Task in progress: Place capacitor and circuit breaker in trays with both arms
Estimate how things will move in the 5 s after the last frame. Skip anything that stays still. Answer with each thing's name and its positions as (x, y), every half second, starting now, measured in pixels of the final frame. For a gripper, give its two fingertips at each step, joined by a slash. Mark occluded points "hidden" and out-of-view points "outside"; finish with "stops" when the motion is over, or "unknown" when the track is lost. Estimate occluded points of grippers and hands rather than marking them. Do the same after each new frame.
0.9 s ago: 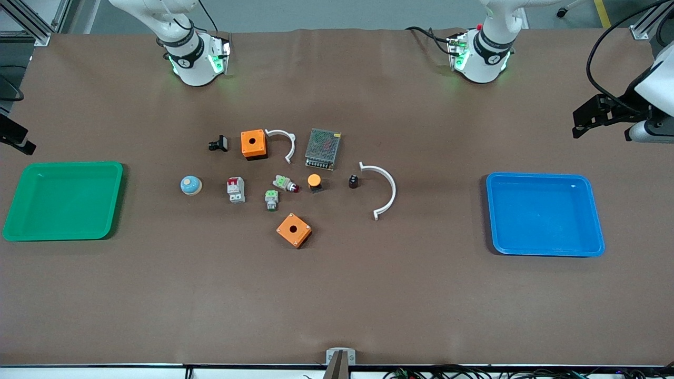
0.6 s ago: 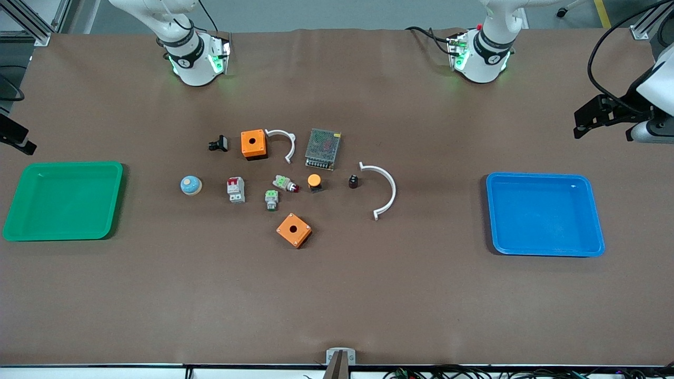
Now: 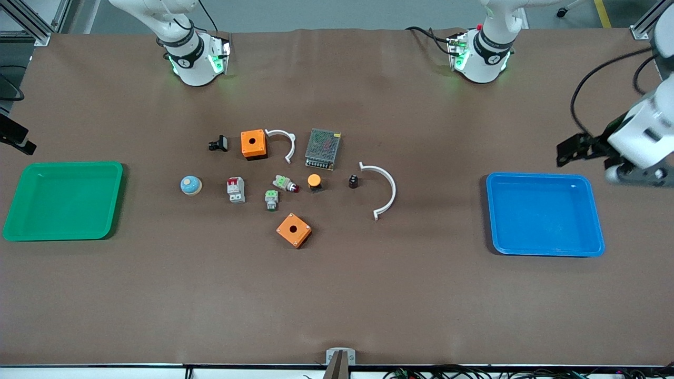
white and red circuit breaker: (236, 189) (236, 189) (236, 189) (236, 189) (236, 189) (236, 189) (236, 189) (235, 192) (218, 195) (116, 195) (42, 195)
robot's left gripper: (558, 165)/(602, 167) (486, 203)/(523, 203) (409, 209)/(441, 202) (361, 201)/(384, 189) (348, 191)/(365, 179) (347, 189)/(362, 179) (346, 187)/(359, 178) (350, 190)/(358, 185) (386, 222)/(394, 215) (471, 246)/(480, 241) (515, 247)/(523, 242)
robot's right gripper: outside/(32, 151) (16, 157)/(62, 157) (142, 180)/(180, 180) (186, 200)/(217, 201) (204, 193)/(233, 194) (219, 187)/(246, 187) (219, 186)/(246, 185) (229, 186)/(240, 186) (219, 188)/(231, 188) (111, 190)/(125, 190) (28, 190)/(41, 189)

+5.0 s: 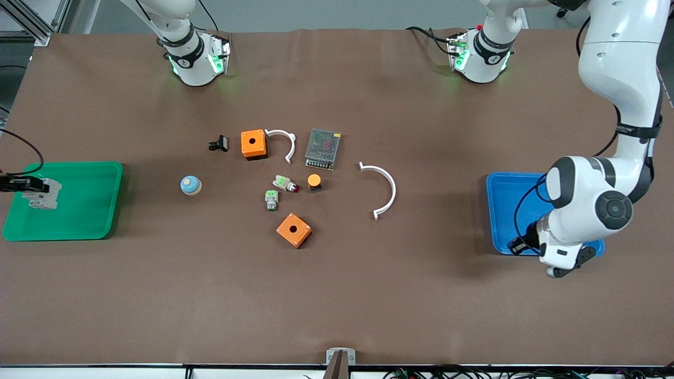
white and red circuit breaker: (43, 194) (32, 208) (38, 208) (43, 208) stops
robot's left gripper: (512, 248)/(520, 243) (539, 235)/(547, 230) (544, 224)/(553, 220) (545, 223)/(557, 217) (550, 233)/(576, 222) (581, 227)/(613, 217) (610, 192)/(650, 185) (584, 156)/(628, 152) (576, 138)/(620, 134) (574, 129)/(617, 125) (576, 126)/(619, 122)
robot's right gripper: (32, 190)/(46, 189) (23, 205)/(35, 205) (38, 205)/(50, 205) (35, 205)/(53, 205) outside/(23, 190) outside/(35, 163) (41, 130)/(81, 136) stops

